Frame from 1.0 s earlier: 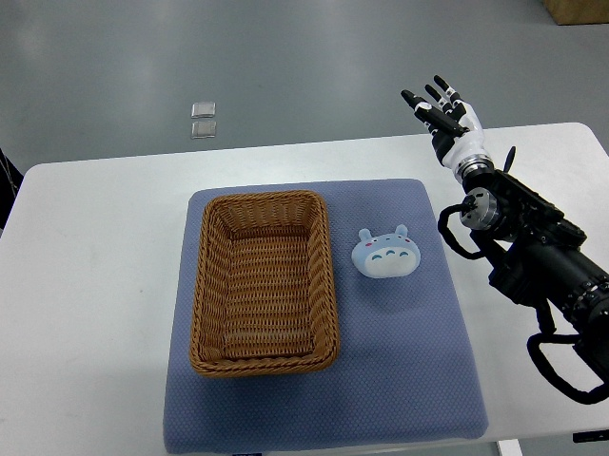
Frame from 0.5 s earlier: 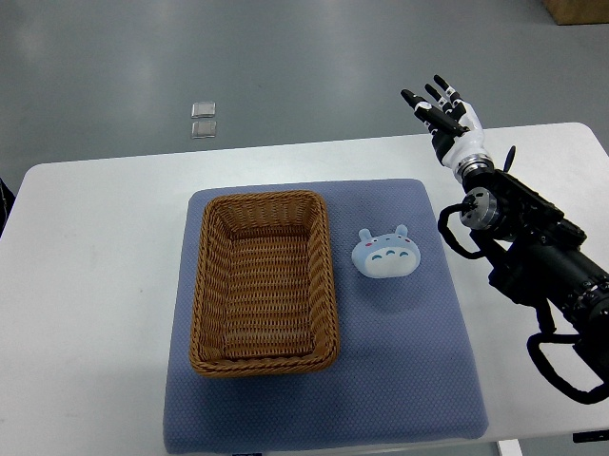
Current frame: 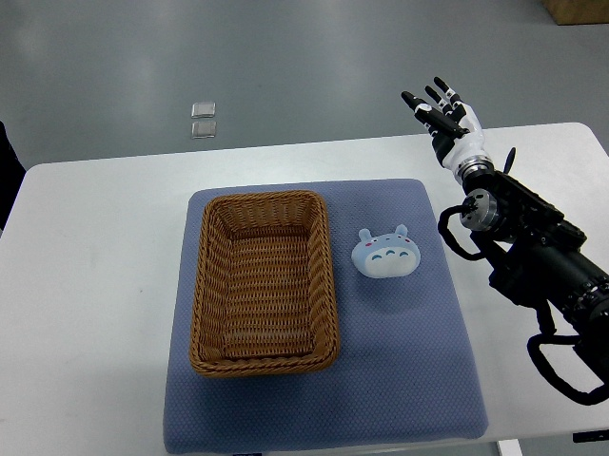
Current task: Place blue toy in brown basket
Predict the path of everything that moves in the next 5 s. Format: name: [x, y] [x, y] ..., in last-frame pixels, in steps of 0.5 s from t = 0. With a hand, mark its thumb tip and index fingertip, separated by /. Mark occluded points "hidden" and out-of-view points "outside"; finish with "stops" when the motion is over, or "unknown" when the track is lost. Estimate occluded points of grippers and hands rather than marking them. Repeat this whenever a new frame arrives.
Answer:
blue plush toy: [385, 255] [385, 255] [385, 255] [385, 255] [385, 255] [385, 255] [385, 255] [385, 257] [385, 245] [383, 208] [308, 187]
five-fingered robot hand: [402, 94]/[437, 79] [400, 93]/[433, 77] [398, 127]/[409, 87] [397, 160]/[385, 98] [410, 213]/[369, 156] [405, 247]/[359, 198] [405, 264]/[355, 222] [402, 271]/[362, 231] [398, 257]/[368, 220] [394, 216]/[368, 184] [323, 196]/[297, 158]

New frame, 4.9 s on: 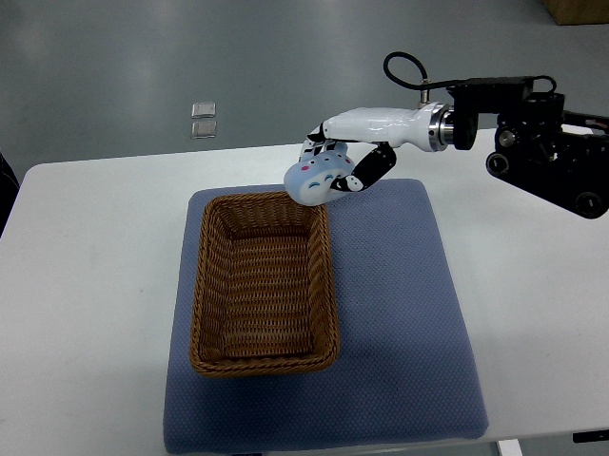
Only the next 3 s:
blue plush toy: [317, 178] [271, 227] [248, 259] [243, 268] stops
five-fingered robot hand: [332, 186]/[306, 148] [288, 236]/[258, 198] [276, 262]/[231, 221] [279, 246]/[222, 194] [310, 192]/[276, 140] [362, 125]/[369, 81] [393, 85]/[424, 47]

